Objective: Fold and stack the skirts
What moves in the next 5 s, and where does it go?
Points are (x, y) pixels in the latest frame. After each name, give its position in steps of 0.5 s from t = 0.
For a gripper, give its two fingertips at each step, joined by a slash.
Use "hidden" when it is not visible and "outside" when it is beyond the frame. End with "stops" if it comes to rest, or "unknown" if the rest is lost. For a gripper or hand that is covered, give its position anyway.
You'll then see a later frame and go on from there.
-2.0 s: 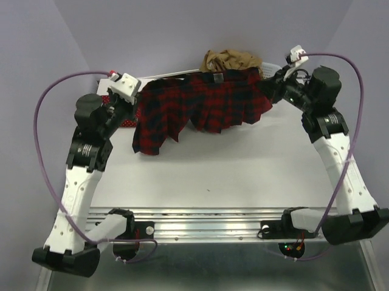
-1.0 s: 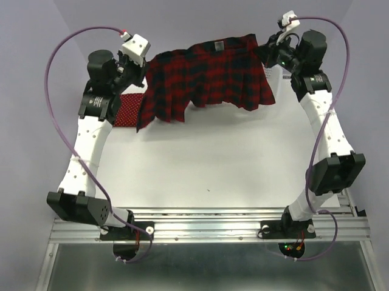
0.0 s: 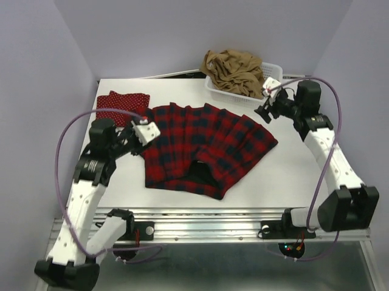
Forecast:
red plaid skirt: (201, 147) (201, 147) (201, 147) (201, 147) (200, 148) (198, 147) (201, 135) (222, 124) (222, 125) (222, 125) (217, 120)
robot's left gripper: (146, 127)/(152, 138) (160, 146)/(166, 160) (145, 163)/(152, 177) (146, 160)/(152, 174) (149, 161)/(146, 179) (158, 178)/(150, 190) (154, 154)/(154, 154) (155, 90)/(158, 97) (215, 162)/(212, 178) (232, 161)/(231, 169) (199, 130)/(199, 130)
robot's right gripper: (253, 109)/(263, 94) (231, 141)/(237, 129) (224, 191)/(224, 170) (225, 184)/(225, 183) (231, 179)/(231, 179) (230, 170)/(230, 170) (249, 135)/(250, 134) (253, 78)/(254, 78) (252, 99)/(252, 99) (256, 98)/(256, 97) (258, 94)/(259, 94)

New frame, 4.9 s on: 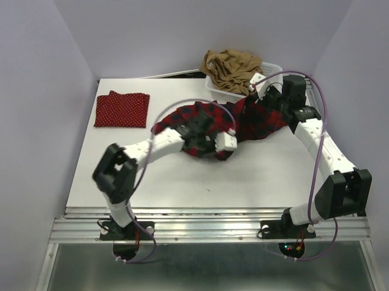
red plaid skirt: (222, 126) (197, 100) (163, 56) (173, 103) (189, 131) (197, 149) (197, 152) (199, 159) (210, 153) (213, 149) (213, 149)
robot's left gripper: (214, 155)/(214, 155) (153, 78)/(153, 78) (118, 22)/(118, 22) (157, 106)/(157, 106) (193, 166)/(193, 166) (210, 156)/(209, 166) (178, 147)/(181, 151) (169, 157)/(172, 161) (181, 126)/(184, 129) (168, 119)/(174, 124) (143, 133)/(154, 132)
robot's right gripper: (258, 97)/(258, 96) (245, 52)/(245, 52) (219, 21)/(219, 21) (220, 86)/(220, 86) (241, 123)/(242, 122) (268, 122)/(275, 104) (229, 116)/(232, 109) (248, 149)/(249, 143) (235, 170)/(233, 159) (241, 145)/(244, 135) (244, 156)/(247, 147)

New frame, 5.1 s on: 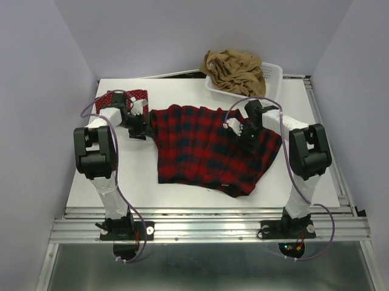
red plaid skirt: (213, 149) (214, 154) (203, 163) (196, 167) (197, 179) (198, 183) (198, 183) (199, 182) (198, 176) (193, 166) (190, 160)
robot's left gripper: (147, 138)/(157, 137) (165, 141)/(169, 140) (175, 119)/(180, 120) (160, 109)/(169, 113) (148, 118)/(156, 122) (150, 128)/(157, 133) (154, 131)/(160, 136) (157, 139)/(159, 142) (160, 118)/(160, 118) (153, 106)/(153, 106) (145, 151)/(145, 151)
robot's right gripper: (244, 157)/(247, 147) (247, 167)/(248, 158) (222, 189)/(220, 180) (211, 151)/(212, 145) (219, 186)/(219, 181) (205, 134)/(207, 119) (213, 130)/(214, 114) (214, 131)/(213, 126) (217, 108)/(217, 108) (220, 95)/(220, 95) (214, 161)/(214, 161)

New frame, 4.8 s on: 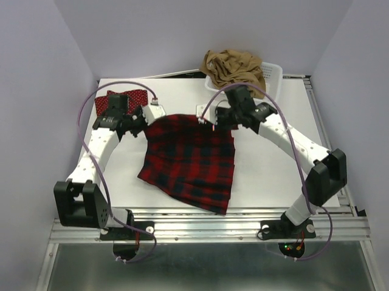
red plaid skirt: (190, 160) (190, 161) (191, 160) (194, 139) (194, 139) (186, 140) (184, 143) (188, 145) (190, 148) stops
robot's left gripper: (147, 125)/(147, 125) (144, 166)/(145, 180) (148, 142)/(152, 153) (158, 140)/(163, 151) (175, 148)/(179, 156) (178, 164)/(178, 164) (186, 170)/(186, 170) (193, 168)/(193, 168) (199, 168)/(199, 168) (204, 178)/(204, 178) (201, 164)/(201, 164)
robot's right gripper: (214, 122)/(214, 122) (217, 176)/(216, 175) (216, 154)/(216, 154) (215, 132)/(215, 128) (215, 135)/(221, 131) (214, 164)/(215, 164) (217, 151)/(219, 151) (211, 162)/(213, 163) (206, 171)/(207, 172) (207, 170)/(210, 172) (211, 163)/(213, 165)

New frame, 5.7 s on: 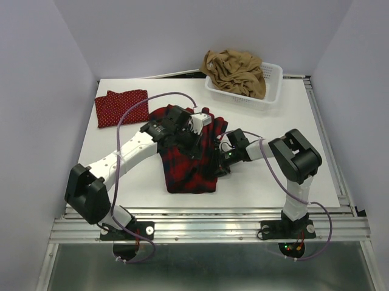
red plaid skirt: (189, 149) (191, 150) (196, 153) (199, 155) (196, 153) (195, 152) (194, 150) (192, 148) (191, 147) (191, 146) (191, 144)
robot's left gripper: (202, 158)/(202, 158) (214, 166)/(214, 166) (218, 175)/(218, 175) (216, 177)/(216, 177) (218, 167)/(218, 167) (224, 181)/(225, 181) (214, 177)/(227, 178) (204, 154)/(217, 163) (186, 140)/(196, 147) (186, 151)/(194, 160) (200, 164)/(203, 170)
robot's right gripper: (205, 178)/(207, 179) (207, 179)/(208, 180) (214, 177)/(219, 180) (231, 158)/(238, 161) (225, 179)/(225, 180) (221, 177)/(221, 178) (240, 154)/(245, 156) (226, 132)/(234, 137) (212, 137)/(217, 140) (212, 124)/(212, 124) (219, 135)/(219, 135)

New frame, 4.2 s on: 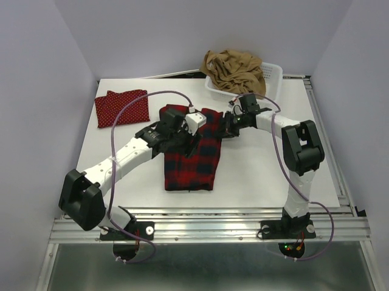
red plaid skirt: (191, 147) (191, 145) (191, 143) (192, 141) (192, 141) (192, 140) (192, 139) stops
robot's left gripper: (187, 144)/(196, 153) (191, 154)/(197, 163) (198, 174)/(199, 175) (198, 164)/(202, 177) (170, 120)/(179, 124) (171, 128)/(178, 130) (164, 119)/(178, 135) (169, 147)/(179, 166) (169, 147)/(177, 167) (167, 148)/(177, 167) (179, 163)/(182, 183)
robot's right gripper: (214, 137)/(215, 137) (212, 120)/(212, 120) (220, 137)/(220, 137) (212, 102)/(219, 101) (200, 116)/(204, 118) (203, 123)/(210, 122) (199, 127)/(208, 124) (214, 170)/(227, 175) (208, 166)/(218, 173) (207, 163)/(216, 173) (207, 170)/(208, 170)

